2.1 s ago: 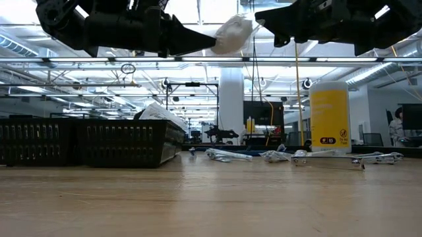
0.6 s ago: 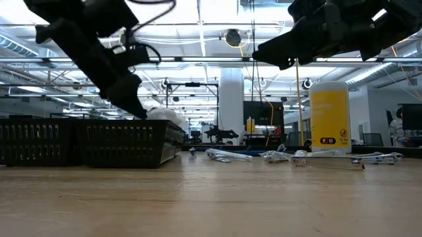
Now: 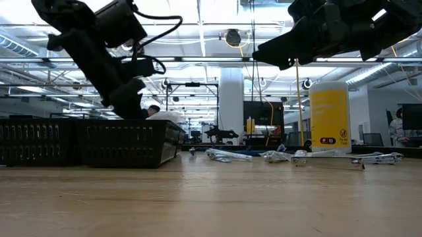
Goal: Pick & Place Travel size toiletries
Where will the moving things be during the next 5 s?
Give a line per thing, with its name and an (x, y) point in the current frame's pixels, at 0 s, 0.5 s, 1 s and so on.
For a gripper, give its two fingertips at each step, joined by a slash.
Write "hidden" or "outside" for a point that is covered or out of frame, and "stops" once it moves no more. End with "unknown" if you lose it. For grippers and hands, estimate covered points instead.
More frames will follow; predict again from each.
white plastic-wrapped packet: (162, 122) (164, 111) (147, 117) (154, 120) (154, 121) hidden hidden hidden hidden hidden hidden
robot's left gripper: (148, 130)/(148, 130) (153, 95)/(153, 95) (145, 112)/(148, 112) (146, 107)/(152, 110) (168, 96)/(173, 93) (159, 141)/(160, 141) (157, 141)/(158, 141) (172, 107)/(173, 107) (191, 76)/(192, 75) stops
robot's right gripper: (258, 48)/(252, 56) (259, 51)/(253, 59) (259, 51)/(253, 59) (259, 51)/(253, 59) (259, 51)/(253, 58) (259, 51)/(253, 59) (259, 52)/(253, 59) (259, 59)/(254, 66) (266, 100)/(266, 102) (261, 136)/(264, 136) (265, 157)/(267, 156)

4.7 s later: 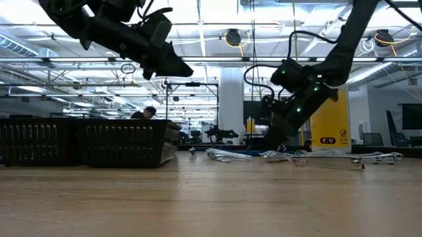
blue disposable razor: (265, 152) (265, 152) (257, 119) (245, 63) (259, 27) (262, 22) (262, 23) (262, 24) (256, 44) (155, 67) (89, 95)
robot's left gripper: (193, 75)/(193, 74) (193, 75)/(193, 74) (193, 75)/(193, 74) (203, 63)/(206, 60) (230, 39)/(236, 27) (252, 17)/(258, 7) (255, 17)/(261, 9) (258, 11)/(259, 10) (254, 30)/(254, 29) (164, 59)/(164, 59) (97, 89)/(97, 89)
robot's right gripper: (260, 150)/(262, 149) (268, 158)/(268, 158) (265, 149)/(265, 149) (245, 64)/(245, 64) (261, 21)/(261, 22) (261, 23)/(260, 24) (261, 24)/(260, 25) (260, 25)/(260, 26) (262, 24)/(258, 34) (267, 24)/(261, 36) (267, 24)/(261, 35)

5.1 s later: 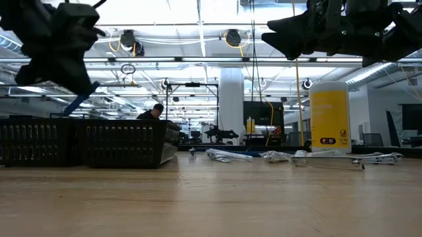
blue disposable razor: (272, 153) (272, 153) (272, 153) (272, 153) (272, 153) (269, 136) (263, 94) (260, 53) (259, 20) (256, 20) (240, 22)
robot's left gripper: (90, 96)/(92, 95) (77, 106)/(85, 96) (117, 60)/(121, 41) (150, 27)/(155, 15) (156, 49)/(163, 42) (157, 50)/(164, 42) (179, 58)/(187, 52) (232, 39)/(238, 27) (259, 18)/(267, 7) (264, 19)/(268, 14) (256, 8)/(256, 8)
robot's right gripper: (267, 24)/(261, 35) (267, 29)/(260, 40) (271, 108)/(271, 107) (280, 153)/(281, 149) (282, 159)/(282, 158) (281, 154)/(280, 154) (260, 74)/(260, 74) (265, 32)/(265, 33) (266, 31)/(265, 32) (266, 33)/(265, 33) (262, 56)/(261, 60)

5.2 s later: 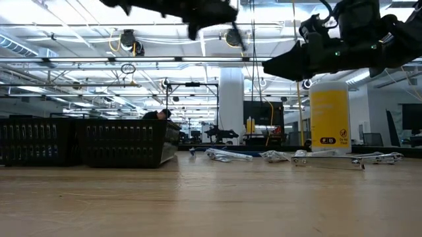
blue disposable razor: (234, 23) (124, 60) (71, 91) hidden hidden hidden hidden hidden hidden hidden hidden
blue disposable razor: (249, 153) (249, 153) (249, 153) (249, 153) (249, 153) (249, 153) (249, 153) (249, 153) (249, 153) (241, 112) (235, 72)
robot's left gripper: (237, 17)/(238, 16) (136, 54)/(136, 53) (74, 91)/(77, 85) (65, 101)/(74, 83) (132, 49)/(133, 25) (156, 26)/(159, 9) (163, 57)/(171, 46) (166, 58)/(173, 48) (166, 58)/(174, 48) (166, 58)/(174, 48) (181, 57)/(188, 48)
robot's right gripper: (262, 65)/(263, 70) (263, 68)/(263, 72) (262, 67)/(263, 72) (263, 68)/(263, 73) (256, 102)/(257, 103) (254, 148)/(257, 146) (258, 146)/(262, 144) (266, 154)/(267, 153) (267, 156)/(267, 155) (266, 150)/(266, 149) (247, 68)/(247, 69)

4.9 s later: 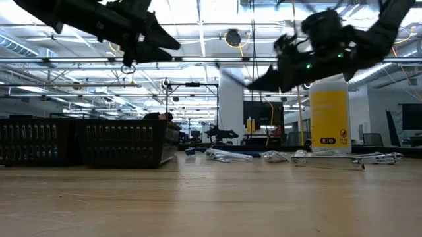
blue disposable razor: (234, 78) (238, 44) (240, 38) (240, 40) (226, 45) (157, 60) (88, 75) (74, 81) (89, 13) (75, 17) hidden
robot's left gripper: (175, 59)/(181, 49) (209, 45)/(215, 34) (241, 39)/(250, 28) (245, 42)/(253, 33) (248, 38)/(249, 37) (207, 53)/(208, 52) (90, 86)/(92, 85) (84, 91)/(84, 91) (101, 6)/(101, 5) (87, 12)/(86, 11) (76, 103)/(76, 100)
robot's right gripper: (246, 86)/(246, 86) (251, 55)/(250, 56) (251, 52)/(250, 53) (251, 54)/(250, 55) (251, 61)/(250, 65) (253, 86)/(253, 91) stops

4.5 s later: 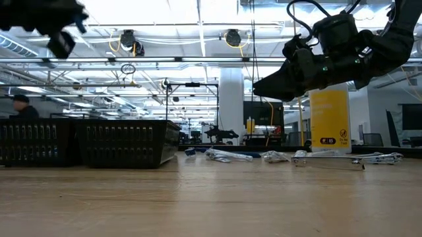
blue disposable razor: (240, 153) (240, 153) (240, 153) (240, 153) (240, 153) (240, 153) (238, 147) (235, 82) (240, 40) stops
robot's left gripper: (87, 12)/(86, 11) (76, 103)/(76, 100) (75, 110)/(76, 104) (82, 115)/(82, 109) (125, 17)/(123, 11) (133, 36)/(133, 32) (133, 35)/(133, 31) (137, 56)/(139, 51) (172, 65)/(177, 50) (234, 44)/(240, 34) (242, 43)/(247, 36)
robot's right gripper: (253, 86)/(253, 92) (253, 87)/(253, 92) (254, 88)/(253, 93) (255, 98)/(255, 102) (248, 148)/(249, 146) (252, 163)/(251, 161) (252, 153)/(252, 153) (242, 81)/(242, 82) (247, 49)/(246, 50) stops

